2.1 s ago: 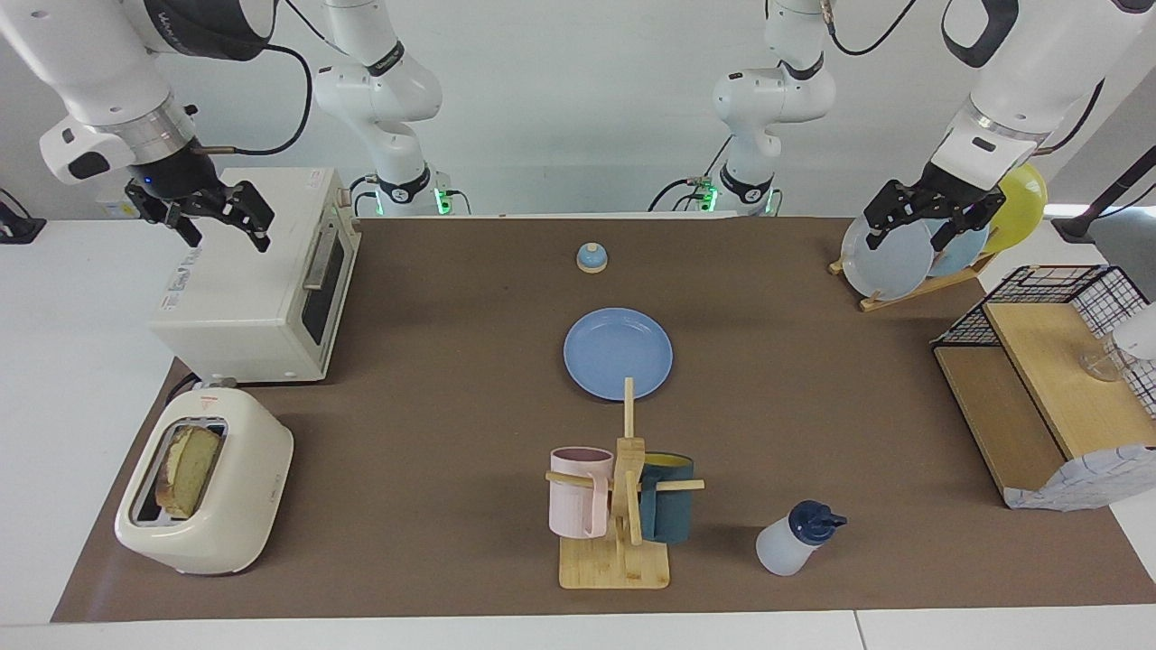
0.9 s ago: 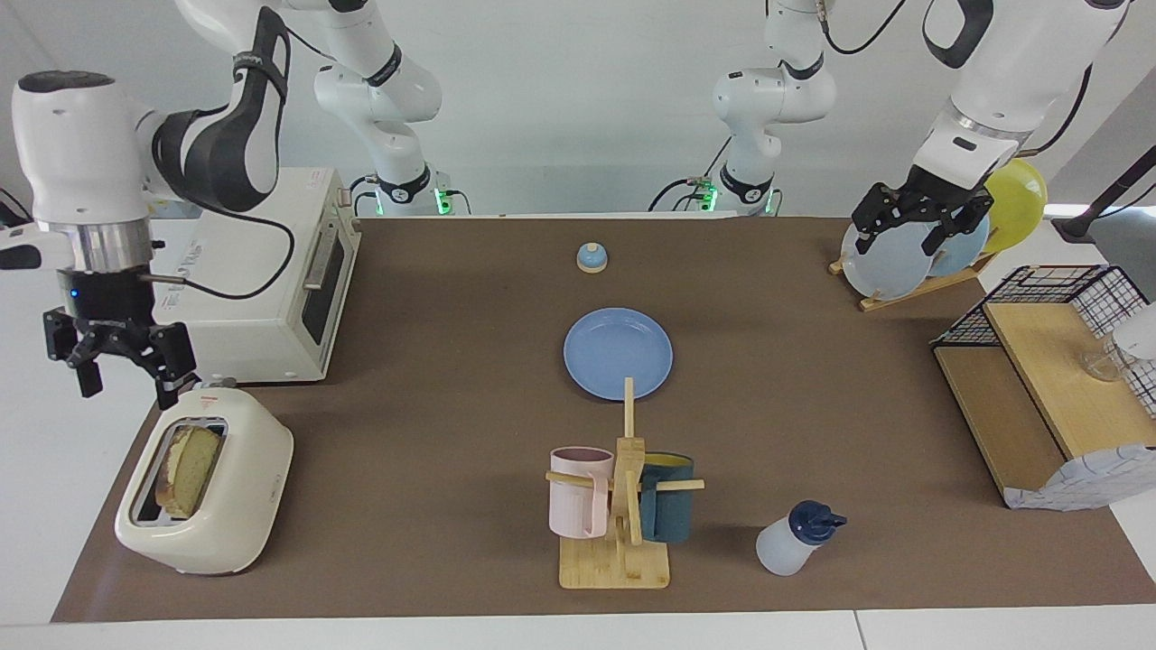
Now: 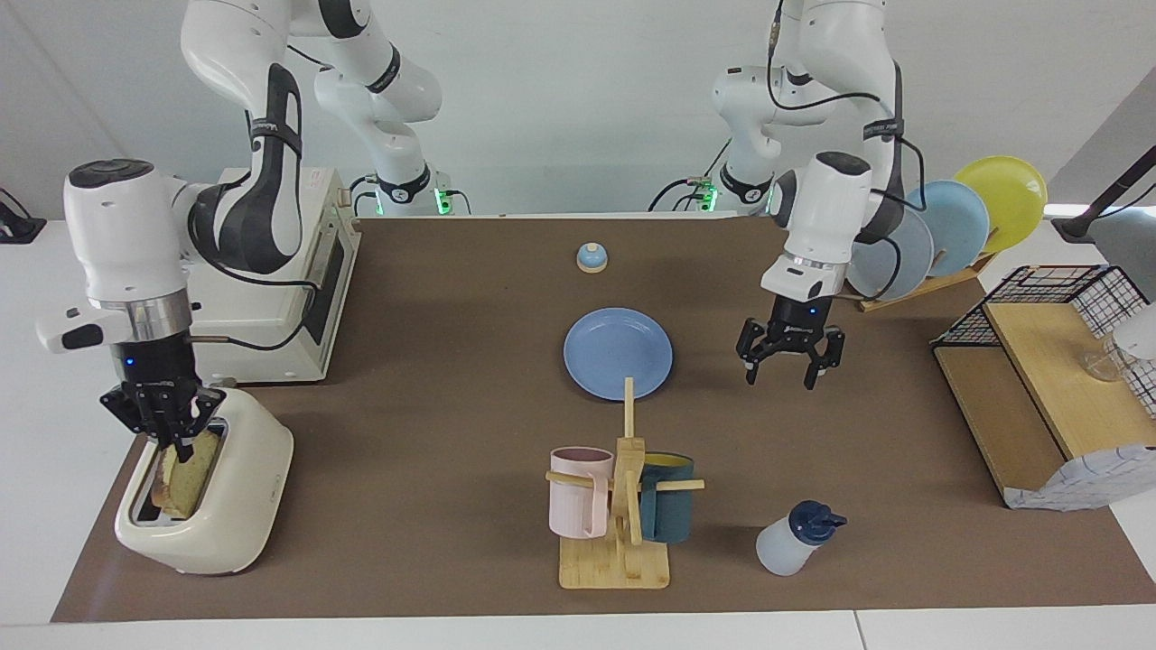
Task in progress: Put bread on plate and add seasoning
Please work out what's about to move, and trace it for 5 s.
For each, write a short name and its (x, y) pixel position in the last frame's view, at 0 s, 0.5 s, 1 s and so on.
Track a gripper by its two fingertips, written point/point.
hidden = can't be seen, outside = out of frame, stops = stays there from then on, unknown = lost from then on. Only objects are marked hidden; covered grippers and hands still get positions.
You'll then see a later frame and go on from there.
slice of bread: (186, 473) (270, 386) (511, 331) (590, 329) (608, 332) (622, 334) (613, 336) (608, 341) (601, 348) stops
seasoning bottle with blue cap: (797, 538) (797, 538) (797, 538) (796, 538) (794, 539) (797, 540) (834, 517) (847, 428) (796, 327) (739, 287) (727, 279)
robot's left gripper: (759, 378)/(812, 382) (749, 460)/(801, 459) (754, 502)/(810, 498) (751, 531)/(807, 525) (762, 542)/(811, 536) (767, 545)/(800, 541) (796, 541)/(829, 536) (840, 415)/(873, 428) (794, 314)/(809, 336) (747, 284)/(754, 306) (736, 277)/(743, 299)
robot's right gripper: (171, 459)/(190, 460) (234, 372)/(241, 371) (501, 307)/(507, 306) (622, 323)/(627, 323) (630, 317)/(634, 316) (609, 321)/(613, 321) (591, 325)/(594, 325) (568, 328)/(597, 330) (548, 316)/(599, 319) (566, 258)/(623, 251) (599, 233)/(654, 216)

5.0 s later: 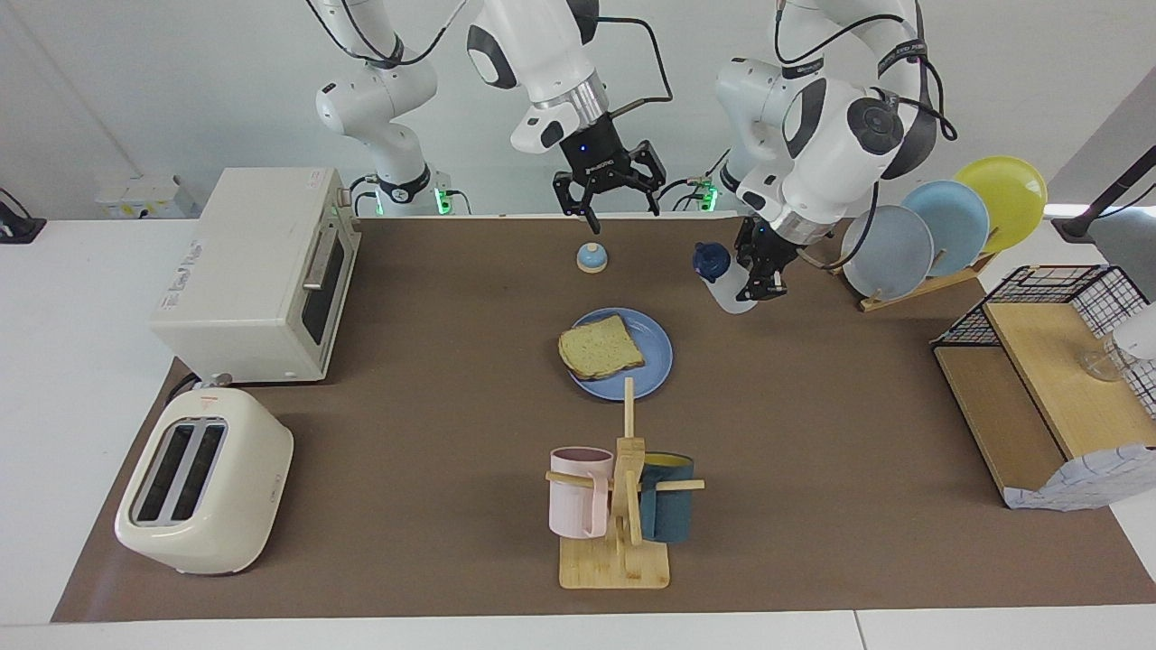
robot's right gripper: (601, 231)/(656, 214) (641, 224)/(695, 200) (688, 254)/(715, 243) (692, 254)/(715, 245) (694, 255)/(711, 248) (699, 253)/(707, 250) (704, 252)/(711, 249) (714, 252)/(722, 249) (715, 253)/(722, 251) (721, 255)/(728, 253) (715, 259)/(716, 259)

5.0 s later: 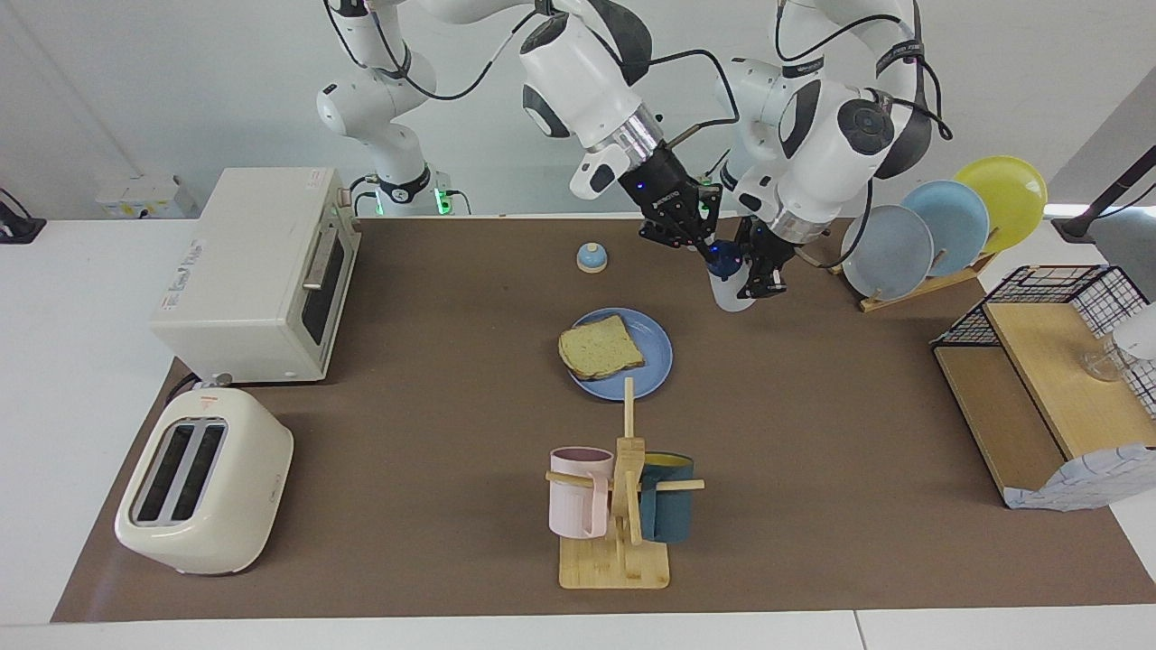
robot's right gripper: (714, 259)/(715, 259) (700, 258)/(717, 251) (706, 245)/(719, 240) (703, 248)/(719, 241) (712, 240)/(727, 234) (711, 243)/(726, 237) (705, 251)/(722, 245) (713, 247)/(720, 244) (721, 246)/(729, 243) (726, 254)/(729, 253) (664, 290)/(705, 279)

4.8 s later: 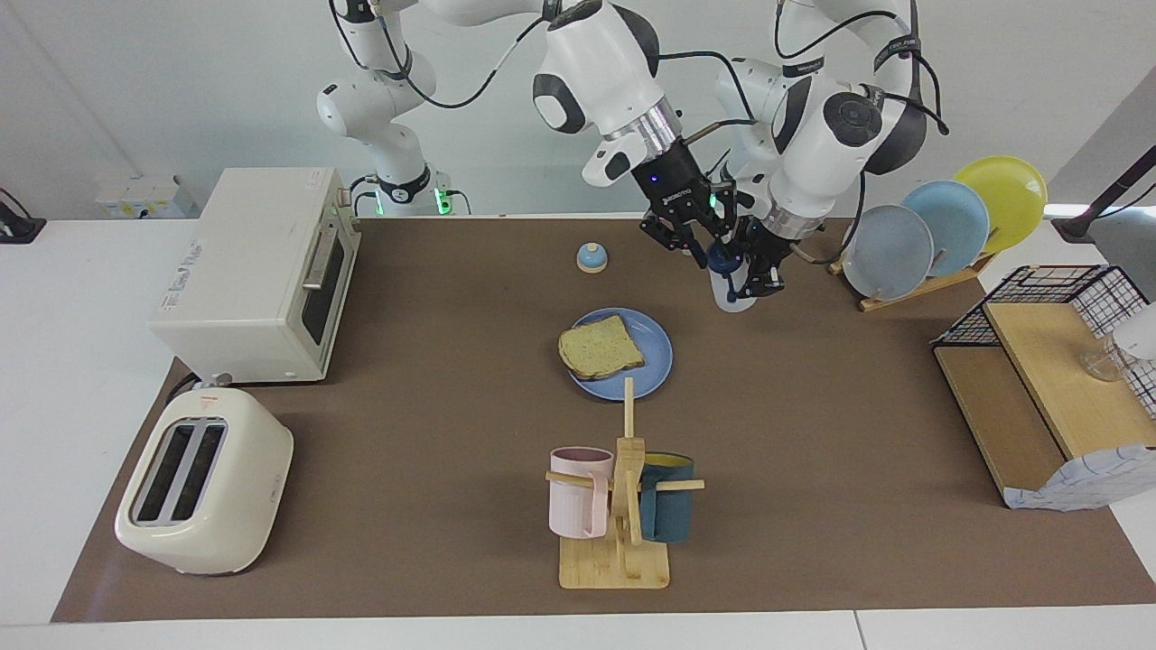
seasoning bottle with blue cap: (730, 276) (731, 278) (716, 280) (705, 295) (693, 313) (691, 325) (689, 345) (675, 345) (706, 360) (664, 344) (671, 348)
robot's left gripper: (736, 275)/(744, 296) (739, 278)/(747, 299) (729, 280)/(739, 297) (726, 291)/(730, 307) (719, 309)/(715, 324) (726, 313)/(718, 328) (722, 340)/(708, 354) (704, 336)/(688, 350) (726, 350)/(712, 364) (694, 337)/(678, 350) (704, 343)/(689, 357)
robot's right gripper: (705, 267)/(728, 260) (555, 328)/(613, 321) (322, 291)/(383, 296) (250, 246)/(313, 252) (231, 245)/(295, 250) (215, 247)/(278, 252) stops

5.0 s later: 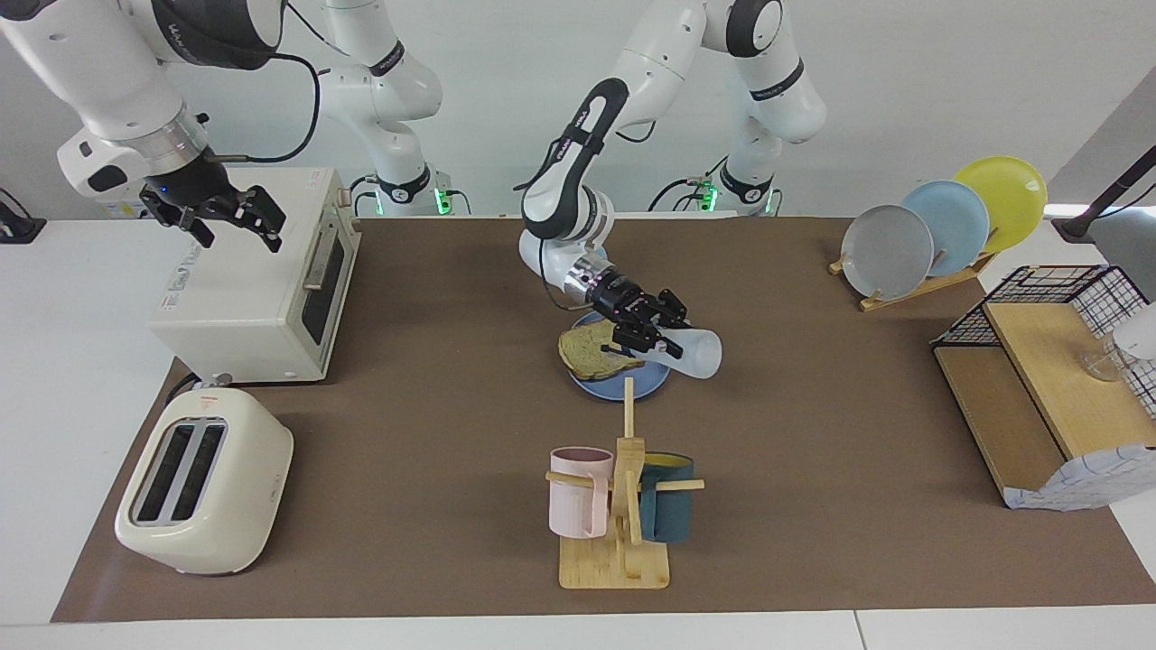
seasoning bottle with blue cap: (672, 348) (677, 345) (694, 331) (753, 360) (786, 420) (784, 470) (769, 493) stops
robot's left gripper: (699, 340)/(683, 354) (698, 335)/(684, 349) (721, 324)/(724, 336) (757, 361)/(784, 370) (769, 425)/(799, 432) (766, 474)/(795, 479) (751, 493)/(779, 499) (752, 496)/(778, 501) (739, 489)/(789, 499) (736, 483)/(791, 495) (731, 404)/(785, 420)

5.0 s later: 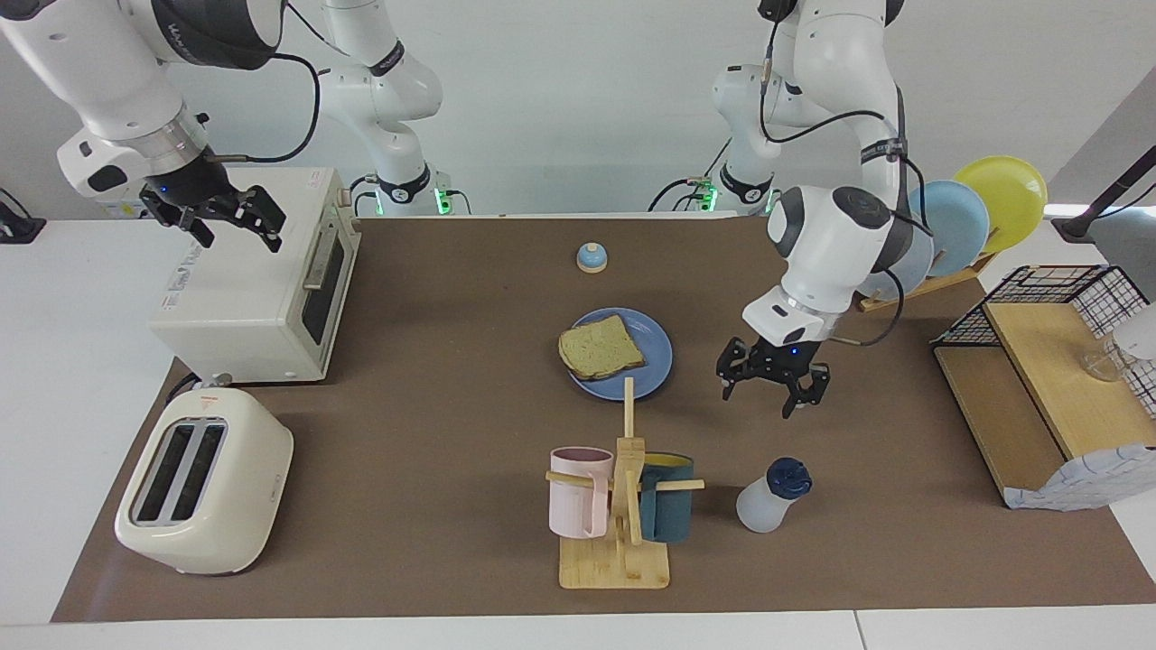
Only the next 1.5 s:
robot's left gripper: (730, 396)/(784, 412) (790, 296)/(851, 310) (862, 251)/(926, 259) (900, 210)/(964, 213)

